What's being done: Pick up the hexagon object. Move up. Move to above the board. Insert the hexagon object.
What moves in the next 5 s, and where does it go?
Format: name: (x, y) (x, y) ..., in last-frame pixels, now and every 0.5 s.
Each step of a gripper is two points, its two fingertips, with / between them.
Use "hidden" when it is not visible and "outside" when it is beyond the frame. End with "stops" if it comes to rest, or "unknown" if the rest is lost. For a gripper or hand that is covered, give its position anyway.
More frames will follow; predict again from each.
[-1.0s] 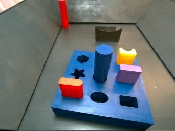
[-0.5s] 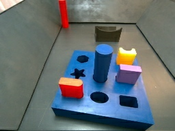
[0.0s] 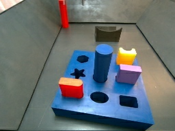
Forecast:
red hexagonal peg: (64, 14) (64, 14) (64, 14) (64, 14) (64, 13) (65, 13) (64, 12) (64, 10) (67, 6) (68, 3) hidden
gripper: (83, 5)/(67, 5) (74, 7)/(59, 6) (72, 7)/(57, 8) (72, 8)/(57, 8) (68, 7)/(61, 7) (68, 7)/(61, 7) (68, 7)/(61, 7) outside outside outside outside

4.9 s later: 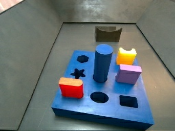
red hexagonal peg: hidden hidden (71, 2) (74, 5) (77, 8) (80, 13) (80, 20) (81, 27) (82, 32) (83, 36) (84, 39)
gripper: outside outside outside outside outside outside (89, 4)/(75, 3) (90, 21)/(77, 19) (89, 29)/(76, 28) (90, 30)/(77, 28) (91, 37)/(79, 36)

